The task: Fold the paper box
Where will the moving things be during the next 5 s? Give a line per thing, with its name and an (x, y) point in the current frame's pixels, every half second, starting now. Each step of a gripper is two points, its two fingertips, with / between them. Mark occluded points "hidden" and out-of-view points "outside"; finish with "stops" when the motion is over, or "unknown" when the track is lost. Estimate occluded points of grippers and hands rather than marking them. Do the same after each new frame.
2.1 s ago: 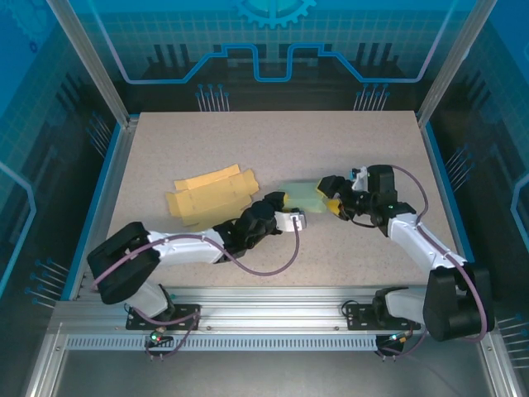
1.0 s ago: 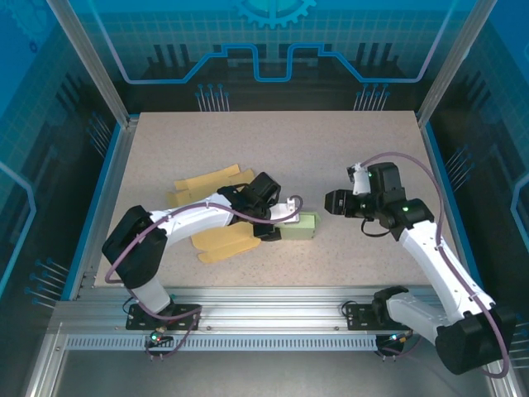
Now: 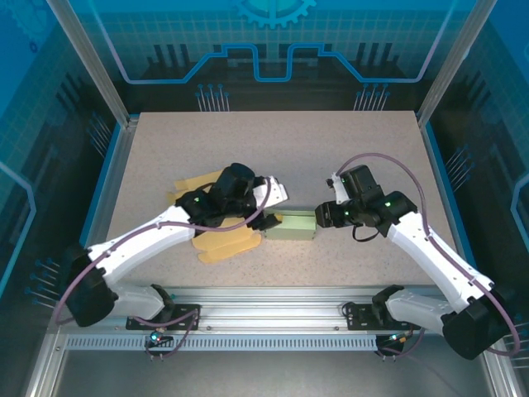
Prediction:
robot's left gripper: (271, 191)/(280, 215) (239, 198)/(255, 210) (245, 205)/(261, 215) (253, 204)/(269, 214) (255, 208)/(268, 216) (257, 210)/(269, 217) (257, 210)/(269, 217) (256, 209)/(269, 217) (250, 213)/(263, 220) (257, 210)/(264, 214) (255, 210)/(263, 215)
robot's right gripper: (319, 216)/(333, 214) (318, 217)/(330, 216) (316, 219)/(329, 217) (316, 219)/(329, 217) (317, 218)/(326, 217) (316, 216)/(322, 215) (316, 216)/(316, 216) stops

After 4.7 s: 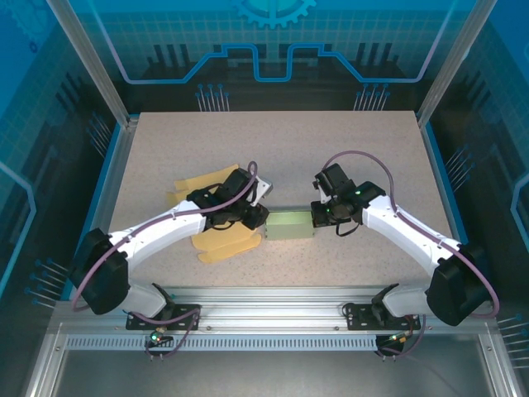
robot's left gripper: (257, 210)/(264, 215) (258, 211)/(262, 214) (263, 212)/(263, 212) (264, 213)/(265, 213) (264, 213)/(264, 213) (264, 215)/(264, 215) (265, 216)/(265, 216) (266, 215)/(266, 215) (265, 217)/(265, 217) (264, 217)/(265, 217) (259, 208)/(267, 210)

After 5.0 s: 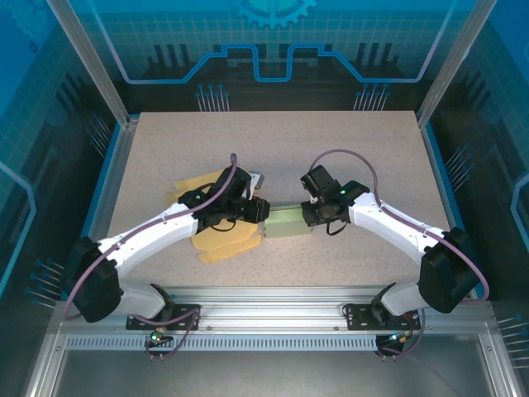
robot's left gripper: (259, 209)/(267, 210) (260, 202)/(274, 229) (274, 197)/(281, 224) (277, 209)/(280, 228) (280, 212)/(281, 219) (281, 211)/(282, 218) (282, 210)/(283, 218) (282, 209)/(284, 219) (284, 190)/(292, 213) (276, 192)/(290, 212) (251, 195)/(271, 196)
robot's right gripper: (309, 216)/(314, 215) (309, 216)/(314, 215) (309, 216)/(314, 215) (309, 216)/(314, 215) (309, 218)/(317, 217) (312, 206)/(332, 205) (309, 201)/(323, 203) stops

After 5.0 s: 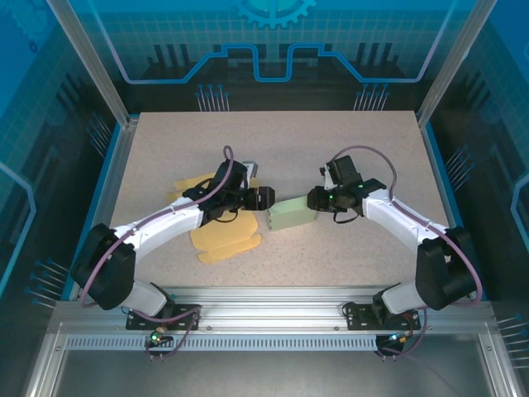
green paper box: (292, 213) (291, 212) (291, 211) (291, 211) (291, 211) (291, 210) (290, 208) (304, 189) (319, 177) (324, 178) (324, 180)
robot's left gripper: (252, 196)/(271, 196) (257, 210)/(270, 208) (265, 209)/(269, 209) (261, 208)/(267, 208) (261, 188)/(280, 200) (275, 194)/(284, 216) (283, 200)/(286, 210) (294, 182)/(296, 192) (311, 172)/(312, 183) (318, 179)/(317, 196) (315, 182)/(318, 209)
robot's right gripper: (311, 203)/(319, 204) (309, 201)/(317, 202) (309, 201)/(317, 202) (309, 201)/(317, 202) (309, 201)/(317, 201) (308, 201)/(316, 202) (311, 204)/(321, 204) (330, 193)/(360, 197) (348, 196)/(381, 202) (364, 198)/(398, 208) (359, 194)/(394, 200)

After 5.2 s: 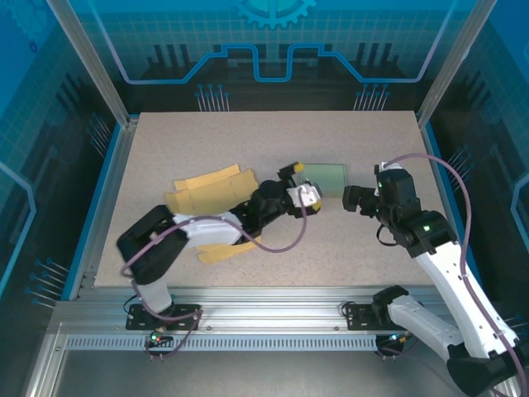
yellow cardboard box blank: (217, 211) (217, 211) (219, 209) (221, 205) (224, 202) (243, 192) (255, 192) (255, 182) (253, 176) (252, 171) (251, 170)
robot's left gripper: (304, 169)/(317, 197) (204, 162)/(236, 163) (150, 217)/(173, 199) (168, 219)/(184, 204) (180, 202)/(181, 200) (200, 178)/(201, 178) (216, 175)/(216, 175) (220, 166)/(220, 166) (212, 157)/(212, 157) stops
robot's right gripper: (351, 192)/(385, 195) (304, 178)/(334, 175) (289, 186)/(317, 184) (285, 189)/(312, 186) (288, 190)/(315, 188) (297, 195)/(321, 196) (298, 193)/(316, 195) (302, 192)/(317, 193) (293, 175)/(302, 175) (280, 166)/(285, 164) (283, 165)/(283, 165)

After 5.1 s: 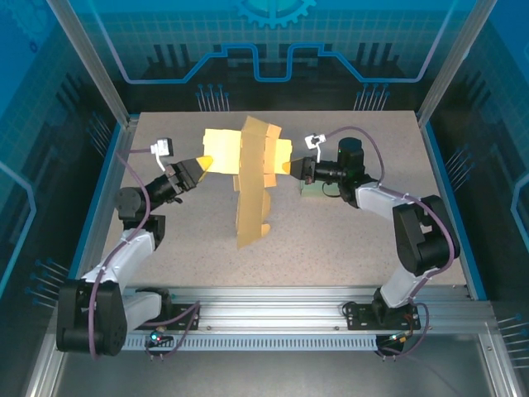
yellow cardboard box blank: (251, 170) (245, 178) (245, 185) (243, 190) (243, 190) (248, 192) (269, 198) (273, 225) (275, 225) (280, 223) (284, 222)
robot's left gripper: (212, 158)/(212, 158) (198, 154)/(212, 153) (192, 128)/(215, 143) (211, 133)/(222, 155) (215, 141)/(221, 157) (221, 152)/(222, 155) (237, 171)/(237, 172) (248, 194)/(249, 196) (251, 189)/(252, 191) (257, 185)/(258, 187) (260, 186)/(261, 189)
robot's right gripper: (283, 166)/(284, 166) (290, 169)/(290, 168) (285, 179)/(285, 179) (283, 180)/(283, 180) (283, 180)/(283, 180) (284, 179)/(284, 179) (303, 181)/(318, 170) (311, 171)/(332, 166) (310, 181)/(336, 176) (313, 189)/(340, 185) (307, 192)/(334, 187)

